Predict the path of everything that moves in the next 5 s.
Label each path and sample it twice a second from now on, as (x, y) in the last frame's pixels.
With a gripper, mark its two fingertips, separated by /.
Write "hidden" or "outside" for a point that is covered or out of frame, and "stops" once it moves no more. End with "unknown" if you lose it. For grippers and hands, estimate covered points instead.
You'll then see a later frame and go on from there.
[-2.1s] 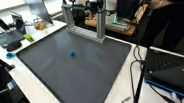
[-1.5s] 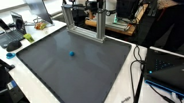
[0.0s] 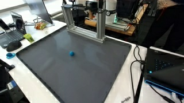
wooden roller with black grip: (91, 18) (91, 18) (91, 18) (91, 18) (91, 18) (91, 18) (91, 18) (91, 18) (90, 18) (83, 19) (74, 23)
gripper: outside outside (85, 2)/(94, 4) (86, 5)/(95, 6) (86, 5)/(95, 7) (86, 5)/(95, 6) (88, 7)/(94, 8) (88, 7)/(93, 8) (87, 7)/(92, 8) (82, 6)/(86, 7) (70, 9)/(75, 11)

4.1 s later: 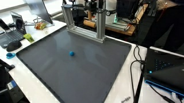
wooden roller with black grip: (90, 18) (83, 19) (73, 24) (68, 30) (68, 35) (69, 40) (70, 43) (71, 45) stops
gripper: (87, 7)/(91, 8) (80, 6)/(85, 7) (69, 11)/(74, 12) (64, 19)/(68, 21) (64, 22)/(69, 24) (65, 30)/(70, 31) (66, 34)/(71, 35) (67, 36)/(72, 38) (67, 36)/(72, 38) stops

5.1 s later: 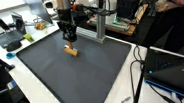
gripper: (67, 37)/(72, 39) (67, 38)/(72, 39) (67, 38)/(72, 39) (68, 38)/(72, 39) (66, 39)/(71, 40) (66, 40)/(71, 41) (67, 39)/(72, 40) (67, 38)/(72, 40) (68, 38)/(73, 39) (66, 39)/(71, 40) (65, 41)/(70, 42)

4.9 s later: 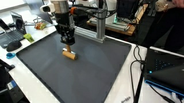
wooden roller with black grip: (68, 50) (71, 48) (74, 46) (73, 46) (70, 48) (70, 49) (70, 48) (71, 48) (72, 48) (73, 49) (76, 49)
blue play dough: hidden hidden (74, 50) (73, 52) (70, 55) (70, 56) (70, 55) (71, 55) (71, 55) (71, 55) (75, 56)
gripper: (65, 41)/(70, 42) (66, 39)/(71, 41) (70, 37)/(74, 38) (70, 38)/(75, 39) (65, 40)/(70, 42) (66, 40)/(70, 41) (66, 39)/(71, 41) (67, 40)/(73, 42) (69, 40)/(74, 42) (70, 40)/(75, 42) (72, 41)/(78, 43)

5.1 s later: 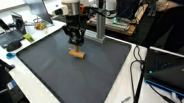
wooden roller with black grip: (76, 50) (81, 51) (79, 50) (73, 48) (70, 46) (68, 43) (72, 36) (73, 33) (74, 32) (73, 34) (69, 38)
blue play dough: (75, 56) (80, 58) (80, 58) (73, 55) (73, 54) stops
gripper: (73, 41)/(79, 43) (76, 42)/(82, 43) (74, 41)/(80, 42) (69, 39)/(74, 41) (64, 36)/(69, 38) (63, 32)/(69, 34) (66, 23)/(74, 23) (67, 20)/(74, 19) (67, 21)/(74, 20) (68, 26)/(74, 23) (64, 30)/(69, 28)

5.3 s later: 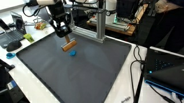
wooden roller with black grip: (68, 40) (66, 45) (67, 45) (68, 46) (69, 47) (70, 47) stops
gripper: (62, 34)/(68, 31) (60, 39)/(65, 36) (61, 40)/(67, 37) (64, 41)/(69, 38) stops

